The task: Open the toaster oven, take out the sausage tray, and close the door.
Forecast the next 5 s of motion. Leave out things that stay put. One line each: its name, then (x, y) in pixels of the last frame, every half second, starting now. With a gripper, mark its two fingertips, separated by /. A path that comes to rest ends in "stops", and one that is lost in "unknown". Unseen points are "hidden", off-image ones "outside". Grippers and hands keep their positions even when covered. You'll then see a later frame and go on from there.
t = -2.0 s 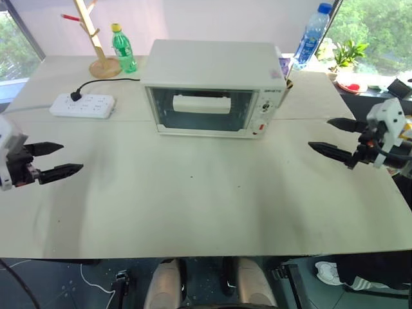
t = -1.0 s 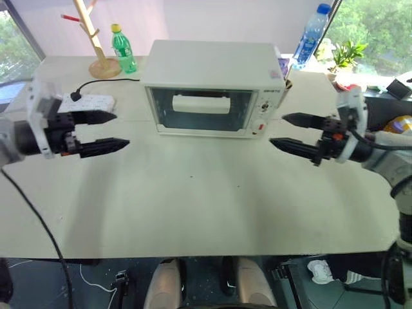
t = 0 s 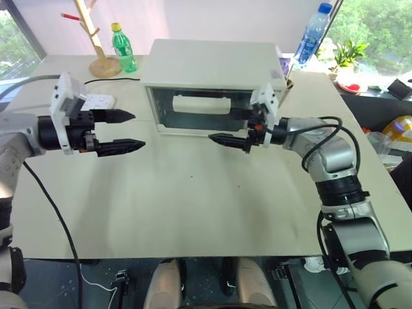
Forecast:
glass oven door with white handle: (202, 110) (198, 123) (198, 129) (200, 132) (200, 141) (199, 153) (199, 158) (199, 158) (197, 157) stops
left gripper: (136, 117)/(146, 143) (140, 102)/(151, 127) (165, 103)/(167, 107) (170, 114)/(173, 117) (174, 127)/(177, 132) (172, 143)/(175, 149) (165, 140)/(172, 155) (159, 125)/(170, 142) (157, 113)/(168, 131) (160, 113)/(170, 130) (162, 111)/(171, 127)
right gripper: (219, 113)/(208, 136) (216, 129)/(205, 155) (215, 137)/(203, 163) (241, 152)/(228, 175) (267, 152)/(253, 176) (281, 135)/(267, 160) (268, 122)/(255, 144) (230, 113)/(223, 129) (204, 108)/(202, 118) (200, 108)/(199, 114) (200, 112)/(199, 115)

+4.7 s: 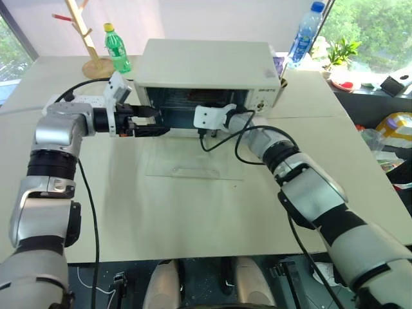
metal baking tray: (196, 97) (195, 103) (194, 108) (195, 114) (198, 127) (200, 141) (193, 147) (190, 151) (192, 157) (182, 163) (162, 166)
red sausage: (206, 91) (206, 95) (205, 99) (207, 105) (209, 116) (208, 125) (200, 128) (197, 130) (203, 138) (209, 158) (198, 162)
left gripper: (161, 112)/(171, 129) (162, 110)/(172, 127) (163, 109)/(173, 124) (164, 108)/(174, 124) (158, 107)/(168, 121) (144, 122)/(152, 131) (162, 147)/(166, 151) (174, 164)/(177, 166) (177, 172)/(179, 173) (170, 179)/(173, 181) (155, 185)/(157, 187)
right gripper: (200, 109)/(199, 112) (200, 114)/(199, 117) (200, 119)/(200, 122) (201, 125)/(201, 128) (207, 138)/(208, 140) (213, 150)/(214, 153) (208, 154)/(209, 158) (207, 158)/(208, 161) (210, 160)/(213, 170) (235, 165)/(238, 186) (260, 168)/(259, 188)

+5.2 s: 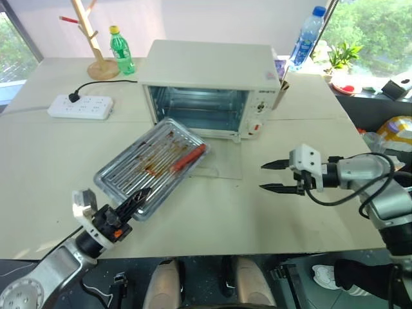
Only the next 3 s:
glass oven door with white handle: (195, 156) (195, 156) (195, 156) (200, 121) (202, 108) stops
metal baking tray: (153, 168) (101, 174) (57, 180) (87, 183) (128, 185) (176, 180) (205, 177)
red sausage: (189, 158) (139, 156) (95, 158) (129, 168) (168, 180) (207, 189) (230, 193)
left gripper: (149, 188)/(152, 190) (108, 196)/(110, 198) (66, 202)/(68, 205) (90, 204)/(92, 206) (123, 202)/(125, 204) (161, 193)/(163, 195) (185, 186)/(187, 189)
right gripper: (261, 167)/(259, 185) (253, 163)/(250, 179) (238, 158)/(233, 172) (244, 150)/(239, 173) (258, 155)/(253, 182) (275, 165)/(265, 191) (285, 170)/(272, 196)

